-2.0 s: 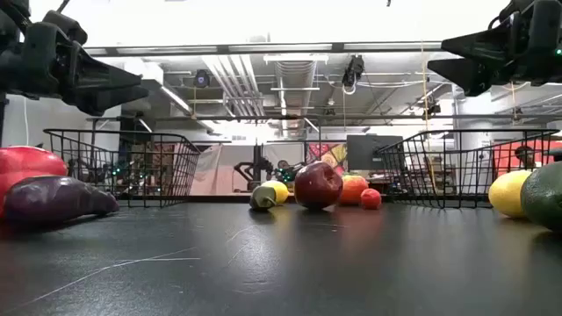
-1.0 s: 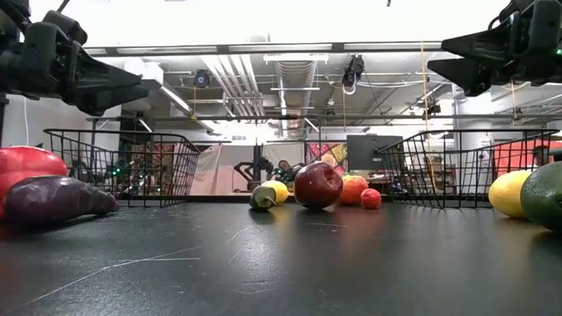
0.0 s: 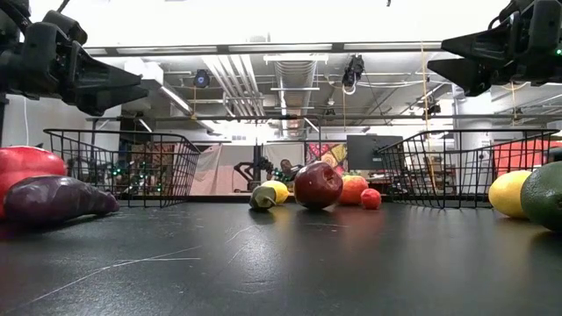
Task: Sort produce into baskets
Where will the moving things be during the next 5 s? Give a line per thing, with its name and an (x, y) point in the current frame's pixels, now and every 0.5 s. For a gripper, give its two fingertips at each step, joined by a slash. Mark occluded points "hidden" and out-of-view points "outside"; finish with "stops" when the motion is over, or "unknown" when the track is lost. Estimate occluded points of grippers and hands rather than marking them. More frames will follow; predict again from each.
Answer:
dark red apple: (318, 185) (318, 185) (318, 185) (318, 185) (318, 185) (318, 185) (318, 185) (318, 185) (318, 185) (314, 185) (304, 185)
left gripper: (148, 92)/(142, 79) (148, 92)/(142, 79) (149, 89)/(143, 68) (150, 86)/(143, 57) (144, 70)/(134, 31) (156, 22)/(142, 4) (188, 17)/(181, 3) (201, 35)/(201, 16) (197, 36)/(199, 21) (200, 33)/(202, 17) (202, 36)/(205, 19)
right gripper: (427, 64)/(441, 44) (427, 64)/(441, 44) (426, 67)/(440, 40) (426, 71)/(440, 35) (427, 65)/(444, 21) (417, 46)/(440, 4) (396, 52)/(408, 25) (355, 81)/(354, 73) (327, 125)/(316, 123) (328, 160)/(317, 159) (324, 166)/(315, 165)

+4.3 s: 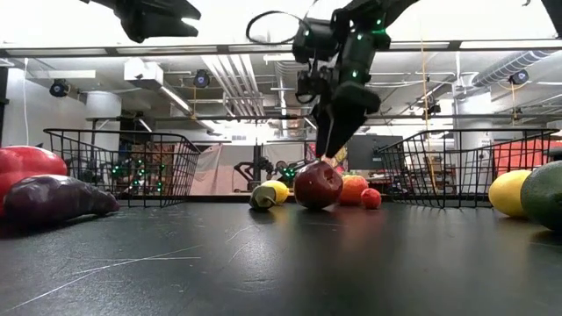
dark red apple: (318, 185) (308, 185) (298, 185) (290, 185) (289, 186) (288, 186) (286, 186) (285, 185) (315, 140) (360, 112) (423, 128)
long green pepper: (263, 197) (258, 197) (253, 197) (249, 197) stops
left gripper: (198, 32)/(201, 16) (201, 35)/(204, 18) (204, 37)/(207, 20) (207, 40)/(209, 24) (209, 48)/(212, 34) (211, 56)/(214, 43) (212, 59)/(216, 46) (213, 57)/(217, 45) (218, 45)/(222, 31) (222, 32)/(226, 16) (225, 22)/(229, 4)
right gripper: (329, 158)/(317, 157) (325, 164)/(316, 162) (321, 169)/(314, 168) (317, 174)/(311, 171) (313, 175)/(296, 165) (309, 176)/(281, 159) (304, 181)/(274, 161) (303, 187)/(276, 169) (323, 138)/(313, 127) (366, 106)/(359, 103) (436, 118)/(413, 123)

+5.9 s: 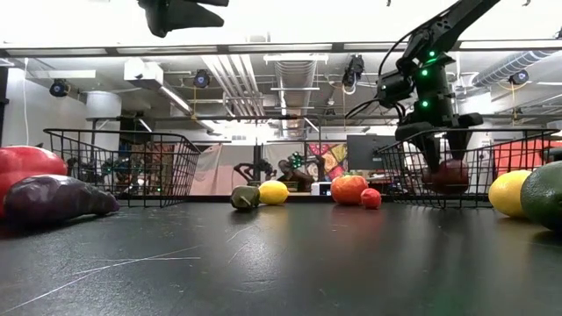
long green pepper: (245, 197) (245, 197) (245, 197) (245, 197) (245, 197) (245, 197) (245, 197) (244, 197) (242, 187) (234, 137) (226, 86)
left gripper: (225, 23)/(229, 3) (220, 34)/(224, 8) (215, 45)/(220, 14) (225, 69)/(236, 37) (243, 107)/(264, 83) (245, 157)/(271, 153) (238, 183)/(262, 187) (235, 196)/(259, 203) (231, 188)/(255, 197) (220, 140)/(238, 146) (209, 92)/(222, 95)
right gripper: (458, 165)/(435, 173) (444, 147)/(420, 151) (431, 129)/(405, 129) (406, 107)/(381, 102) (382, 87)/(359, 77) (387, 86)/(367, 75) (389, 87)/(369, 76) (389, 87)/(369, 77) (390, 89)/(371, 80) (391, 93)/(372, 83) (392, 96)/(373, 86)

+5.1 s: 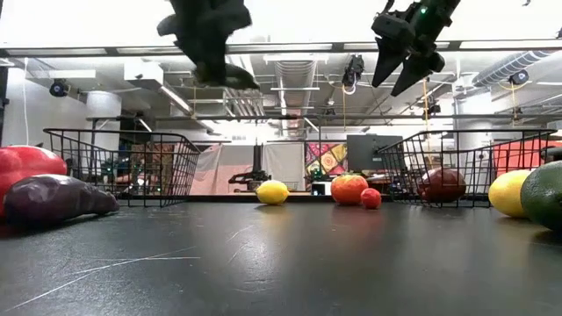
long green pepper: (225, 76) (162, 91) (152, 125) (144, 154) (137, 175) (129, 189) (127, 195) stops
left gripper: (207, 83)/(219, 84) (149, 95)/(159, 98) (136, 128)/(146, 130) (127, 154)/(137, 157) (123, 168)/(136, 169) (131, 159)/(145, 154) (150, 116)/(159, 108) (152, 72)/(165, 66) (158, 63)/(168, 56) (161, 66)/(171, 60) (163, 65)/(173, 60)
right gripper: (393, 97)/(373, 87) (391, 98)/(371, 89) (389, 98)/(369, 88) (388, 98)/(368, 87) (389, 98)/(369, 87) (388, 97)/(367, 85) (383, 93)/(362, 79) (388, 80)/(373, 52) (441, 84)/(440, 62) (505, 125)/(515, 134) (516, 170)/(533, 174)

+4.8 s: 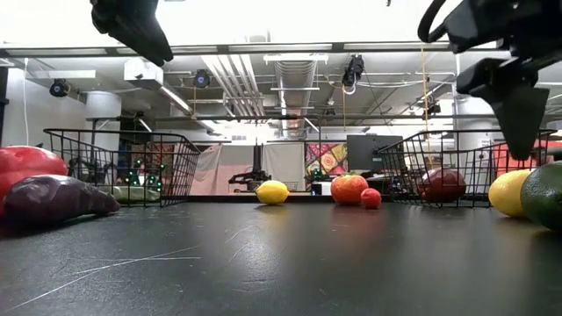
dark green avocado: (550, 196) (550, 196) (548, 193) (378, 91) (378, 99) (427, 114) (448, 127) (447, 146) (449, 160) (454, 186) (455, 191)
left gripper: (162, 66)/(172, 60) (163, 65)/(174, 60) (163, 64)/(174, 60) (164, 64)/(175, 59) (164, 64)/(175, 59) (164, 64)/(175, 59) (164, 63)/(175, 59) (164, 63)/(175, 59) (165, 63)/(176, 58) (169, 59)/(180, 53) (173, 48)/(182, 36)
right gripper: (515, 156)/(524, 161) (518, 190)/(546, 193) (526, 186)/(544, 191) (386, 87)/(375, 87) (389, 90)/(370, 93) (435, 105)/(417, 114) (458, 118)/(437, 128) (460, 138)/(437, 146) (457, 145)/(433, 150) (444, 133)/(416, 135) (380, 108)/(362, 103)

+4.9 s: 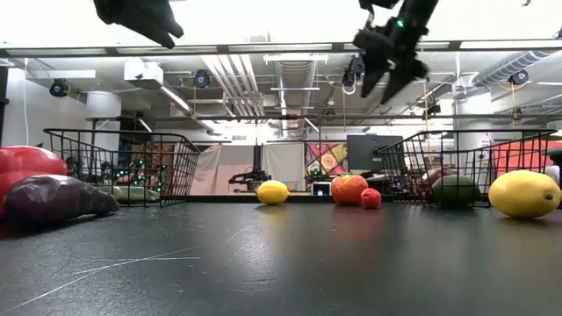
small red strawberry: (371, 198) (371, 198) (371, 198) (371, 198) (370, 198) (369, 198) (363, 184) (364, 136) (408, 104) (444, 127) (460, 144)
right gripper: (382, 104)/(363, 98) (371, 140)/(361, 141) (377, 175)/(366, 186) (370, 182)/(357, 192) (378, 196)/(367, 206) (375, 198)/(368, 208) (368, 183)/(363, 191) (370, 135)/(363, 140) (414, 103)/(404, 105) (450, 126)/(440, 130) (468, 144)/(456, 146)

